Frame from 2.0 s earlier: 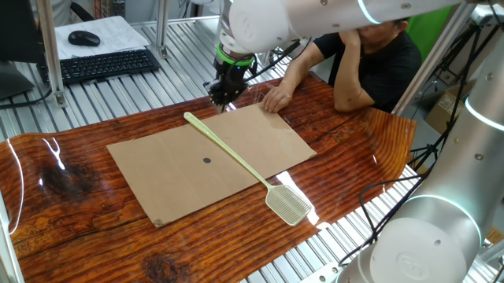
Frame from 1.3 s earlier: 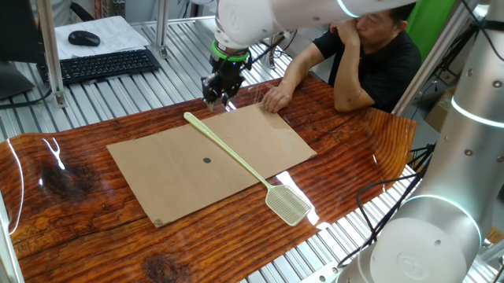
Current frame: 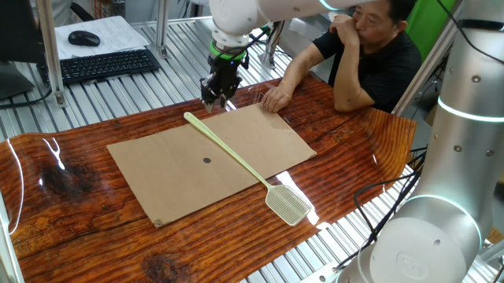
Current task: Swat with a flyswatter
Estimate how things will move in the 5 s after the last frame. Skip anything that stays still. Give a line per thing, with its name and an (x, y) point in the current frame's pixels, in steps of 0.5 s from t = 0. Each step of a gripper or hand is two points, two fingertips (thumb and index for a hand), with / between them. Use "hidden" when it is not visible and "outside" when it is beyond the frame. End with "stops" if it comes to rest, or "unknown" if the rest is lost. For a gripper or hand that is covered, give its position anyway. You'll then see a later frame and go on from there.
gripper: (210, 110)/(221, 106) (209, 117)/(219, 112) (209, 121)/(219, 116) (208, 124)/(218, 119) (211, 122)/(220, 117) (209, 121)/(218, 117) (209, 122)/(218, 117) (211, 124)/(220, 118) (215, 127)/(223, 122) (215, 132)/(223, 126) (214, 136)/(223, 131)

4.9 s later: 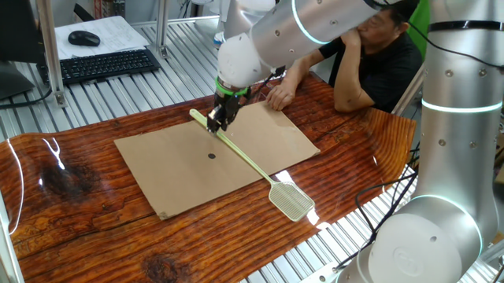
pale green flyswatter: (255, 167) (256, 166) (256, 166) (255, 167) (253, 161) (247, 151) (241, 146) (234, 147) (226, 144) (220, 142) (214, 145)
brown cardboard sheet with black dot: (215, 155) (216, 155) (216, 155) (216, 155) (215, 155) (213, 157) (211, 158) (209, 158) (208, 159) (206, 160) (204, 161)
gripper: (214, 135)/(223, 130) (215, 136)/(224, 131) (215, 137)/(223, 132) (217, 136)/(221, 133) (219, 132)/(222, 131) (213, 120)/(217, 119) (206, 110)/(209, 109) (204, 108)/(207, 107) (204, 105)/(208, 105) stops

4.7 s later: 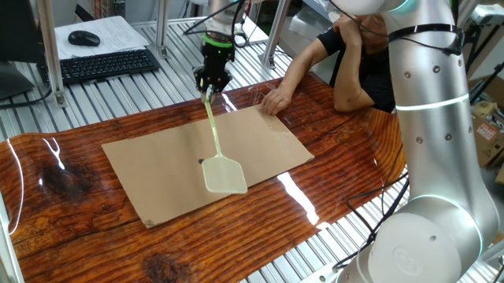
pale green flyswatter: (218, 142) (212, 147) (206, 151) (208, 148) (214, 142) (210, 143) (206, 143) (205, 142) (206, 141) (206, 139) (202, 142)
gripper: (205, 101)/(209, 102) (204, 104)/(209, 104) (203, 106)/(207, 107) (203, 106)/(207, 107) (207, 101)/(211, 101) (210, 95)/(214, 96) (212, 98)/(216, 98) (211, 96)/(215, 97) (215, 95)/(219, 96) stops

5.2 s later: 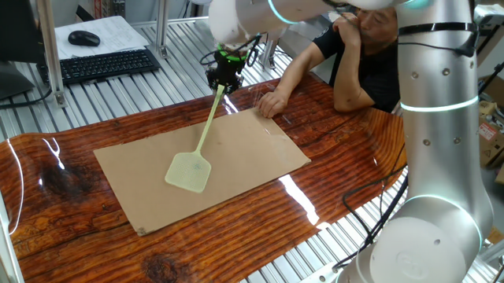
pale green flyswatter: (200, 144) (206, 139) (211, 135) (217, 125) (218, 127) (215, 136) (217, 138) (217, 142) stops
human hand on the left: (256, 108)/(261, 115) (256, 108)/(261, 115) (256, 108)/(261, 115) (256, 108)/(261, 115) (266, 95)/(271, 101) (280, 77)/(284, 82) stops
human hand on the right: (354, 17)/(336, 26) (355, 18)/(337, 26) (355, 18)/(337, 26) outside outside (343, 17)/(329, 24) outside outside outside outside outside
gripper: (216, 95)/(220, 96) (219, 90)/(222, 92) (221, 88)/(225, 89) (219, 87)/(223, 88) (224, 95)/(228, 95) (221, 86)/(225, 87) (221, 93)/(225, 94) stops

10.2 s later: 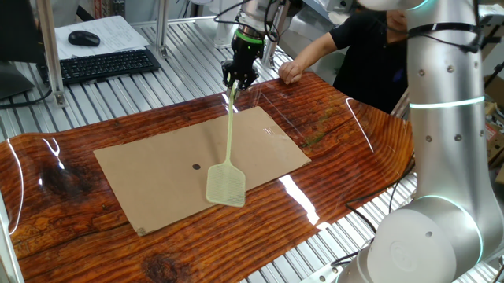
pale green flyswatter: (228, 149) (226, 148) (221, 150) (220, 148) (219, 149) (215, 146) (213, 146) (213, 147) (215, 141) (212, 141) (209, 140)

